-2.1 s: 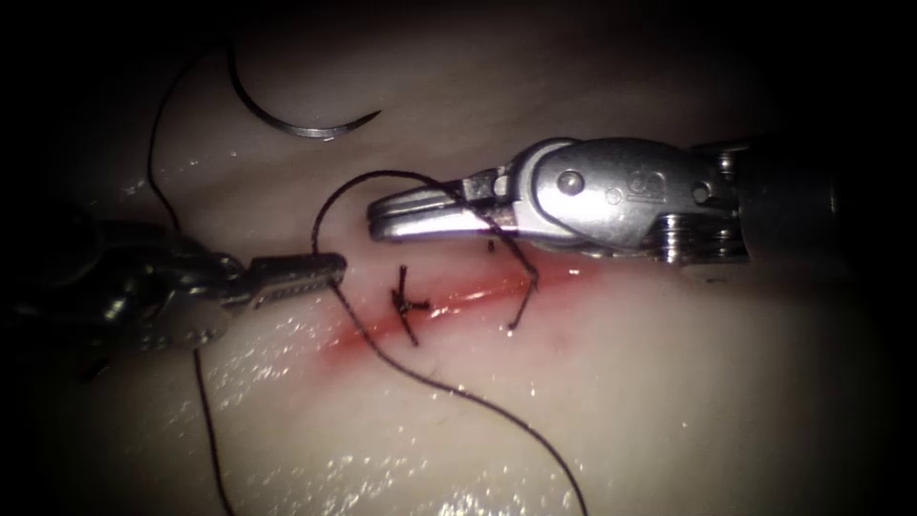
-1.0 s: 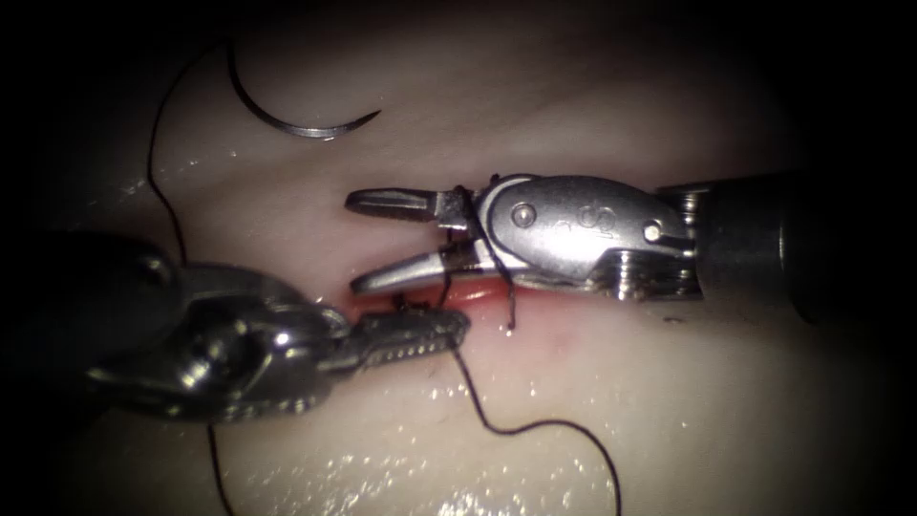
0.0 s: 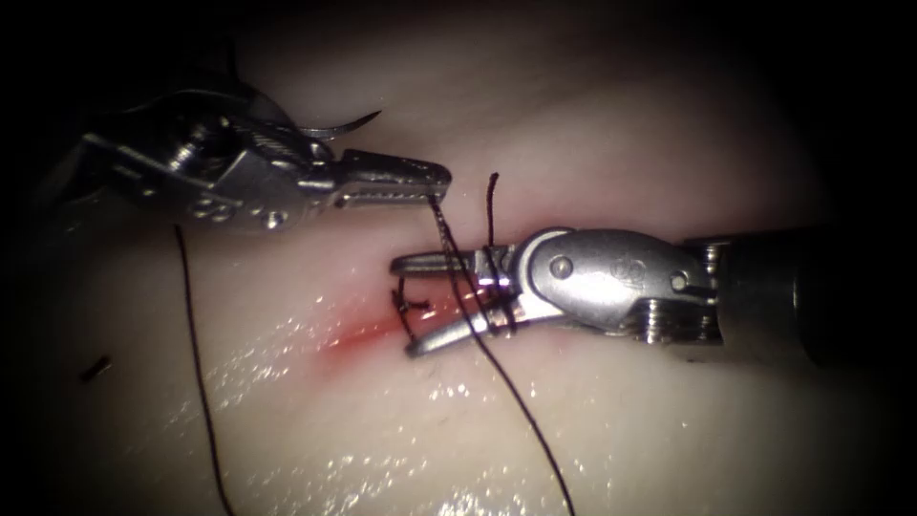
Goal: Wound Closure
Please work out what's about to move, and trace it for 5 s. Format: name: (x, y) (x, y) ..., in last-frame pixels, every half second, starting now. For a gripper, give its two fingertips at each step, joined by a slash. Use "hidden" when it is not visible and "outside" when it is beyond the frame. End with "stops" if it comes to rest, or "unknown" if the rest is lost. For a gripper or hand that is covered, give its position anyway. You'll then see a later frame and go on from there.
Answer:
black suture thread: (358, 294) (363, 304) (369, 313) (377, 316) (382, 317) (384, 312) (381, 304) (377, 301) stops
left gripper: (449, 173)/(446, 191) (429, 239)/(427, 255) (425, 296)/(424, 311) (472, 319)/(470, 335) (490, 321)/(487, 336) (506, 295)/(504, 312) (507, 267)/(506, 284) (502, 250)/(500, 267) (501, 261)/(500, 277) (505, 251)/(485, 321) (530, 290)/(490, 408)
right gripper: (391, 267)/(408, 350) (407, 293)/(435, 366) (419, 308)/(456, 374) (424, 278)/(453, 343) (464, 247)/(461, 297) (492, 206)/(466, 254) (489, 174)/(445, 223) (494, 166)/(442, 211) (499, 177)/(469, 203) (494, 189)/(490, 197) (472, 185)/(469, 193)

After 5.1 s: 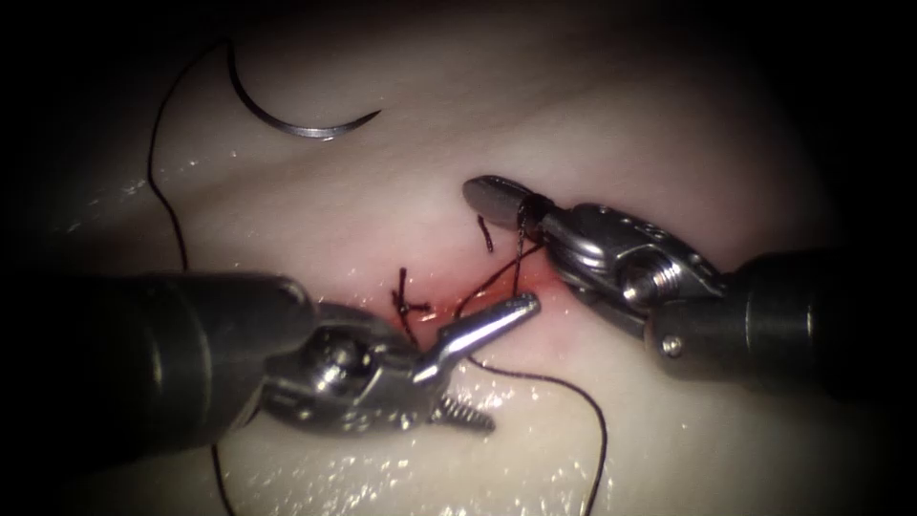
black suture thread: (370, 305) (365, 305) (354, 283) (342, 261) (330, 244) (318, 245) (306, 246) (301, 253) (301, 260) (301, 246) (318, 232)
left gripper: (536, 302)/(493, 426) (549, 325)/(547, 341) (506, 211)/(504, 226) (463, 96)/(460, 112) (428, 4)/(426, 20) outside outside outside outside outside outside
right gripper: (467, 183)/(464, 192) (471, 183)/(468, 192) (472, 219)/(468, 229) (473, 255)/(468, 266) (476, 286)/(470, 298) (487, 296)/(480, 309) (497, 307)/(489, 321) (508, 345)/(499, 358) (510, 383)/(500, 396) (510, 432)/(501, 445) (538, 409)/(500, 474)

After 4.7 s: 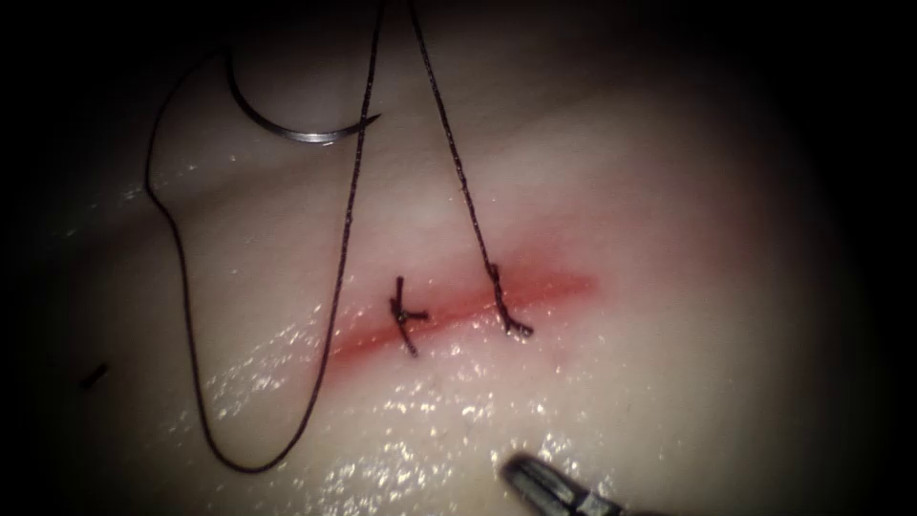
black suture thread: (301, 236) (330, 229) (321, 230) (299, 238) (268, 266) (304, 294) (339, 314) (370, 308) (375, 291) (365, 287) (374, 287)
left gripper: outside outside outside outside (103, 120)/(99, 161) (277, 290)/(269, 334) (417, 410)/(408, 454) (426, 330)/(421, 361) (444, 272)/(441, 295) (486, 205)/(483, 225) (432, 189)/(427, 211)
right gripper: (512, 457)/(503, 470) (556, 377)/(499, 476) (542, 327)/(495, 417) (542, 302)/(496, 374) (525, 281)/(502, 318) (420, 266)/(406, 290) (338, 239)/(332, 254) (351, 168)/(347, 183) (450, 87)/(446, 103) (545, 179)/(555, 195) (560, 280)/(572, 292)

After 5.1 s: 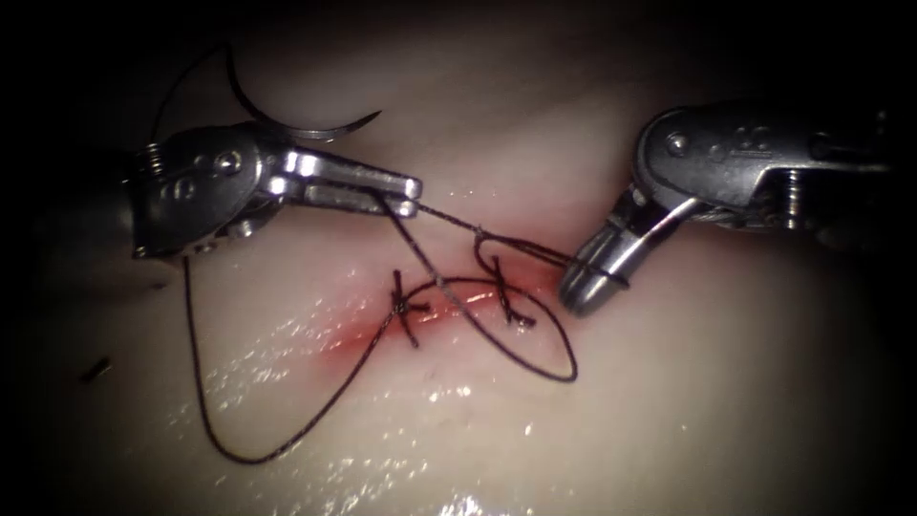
black suture thread: (375, 287) (365, 287) (367, 290) (363, 288) (358, 285) (356, 289) (352, 293) (362, 310) (343, 325) (320, 331) (315, 334)
left gripper: (421, 186)/(415, 208) (414, 146)/(407, 169) (412, 178)/(403, 200) (407, 173)/(397, 196) (401, 150)/(392, 173) (395, 163)/(385, 186) (394, 187)/(384, 210) (394, 334)/(383, 356) outside outside outside
right gripper: (563, 300)/(576, 311) (529, 324)/(572, 368) (538, 310)/(582, 366) (537, 303)/(571, 363) (528, 306)/(557, 361) (523, 315)/(546, 365) (510, 314)/(520, 350) (518, 288)/(527, 308) (508, 261)/(518, 274) (494, 243)/(503, 256) (493, 241)/(503, 254)

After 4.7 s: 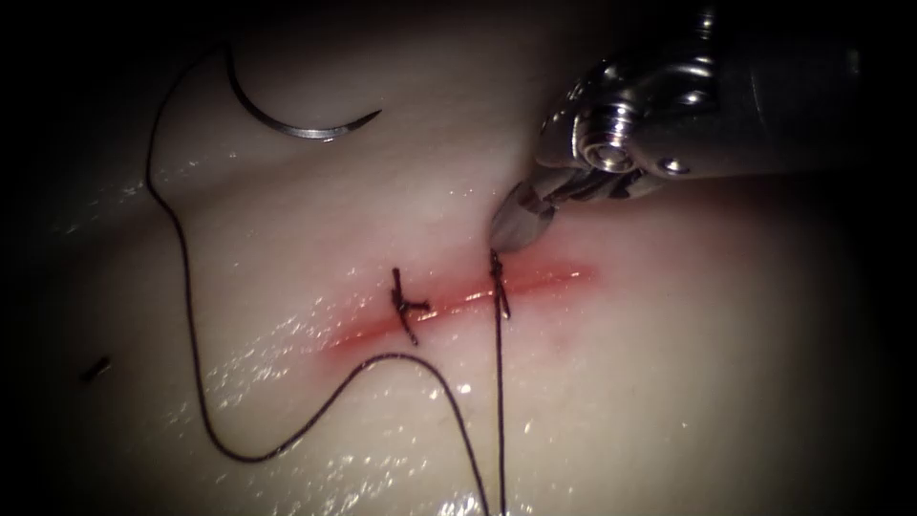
black suture thread: (315, 333) (315, 335) (315, 335) (315, 334) (326, 331) (342, 321) (345, 307) (348, 306) (350, 304) (353, 310) (359, 317)
left gripper: outside outside outside outside (579, 394)/(558, 430) (524, 216)/(501, 253) (477, 159)/(458, 197) (446, 206)/(429, 240) (415, 253)/(400, 284) (466, 298)/(454, 324) (540, 328)/(533, 353)
right gripper: (491, 238)/(500, 251) (495, 242)/(505, 255) (517, 188)/(522, 246) (518, 160)/(518, 223) (432, 216)/(432, 235) (304, 279)/(306, 298) (276, 284)/(280, 305) (340, 238)/(342, 261) (404, 193)/(405, 217) (437, 144)/(434, 164) (469, 128)/(443, 170)

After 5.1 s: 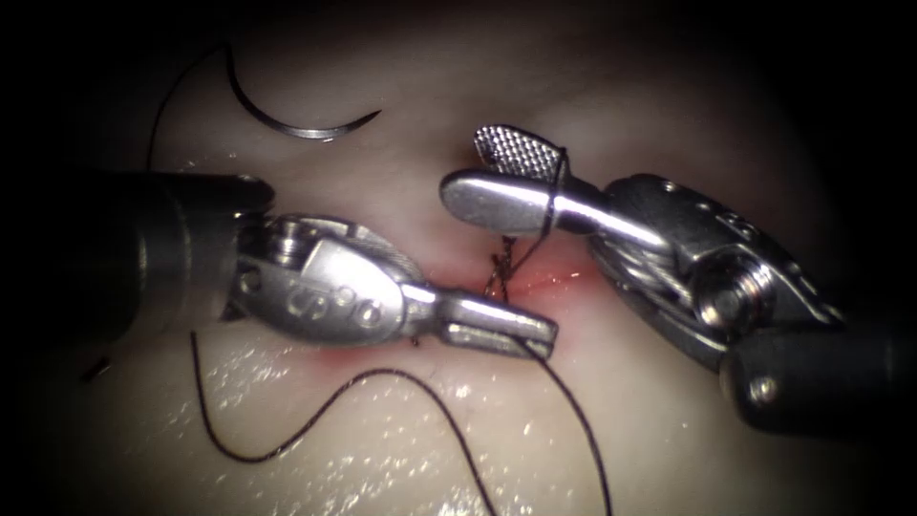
black suture thread: (361, 318) (367, 337) (370, 338) (370, 337) (367, 330) (365, 322) (358, 241) (361, 238) (365, 237) (360, 233) (354, 234)
left gripper: (556, 330)/(550, 355) (585, 401)/(579, 427) (602, 406)/(596, 431) (602, 404)/(596, 430) (559, 320)/(553, 347) (516, 236)/(510, 264) outside (450, 0)/(447, 9) (439, 11)/(440, 25) outside outside
right gripper: (477, 135)/(441, 189) (516, 216)/(470, 262) (540, 219)/(487, 261) (519, 211)/(464, 248) (499, 223)/(469, 247) (479, 235)/(474, 245) (476, 224)/(470, 234) (483, 232)/(477, 242) (489, 256)/(483, 267) (493, 233)/(488, 245) (499, 245)/(493, 257)

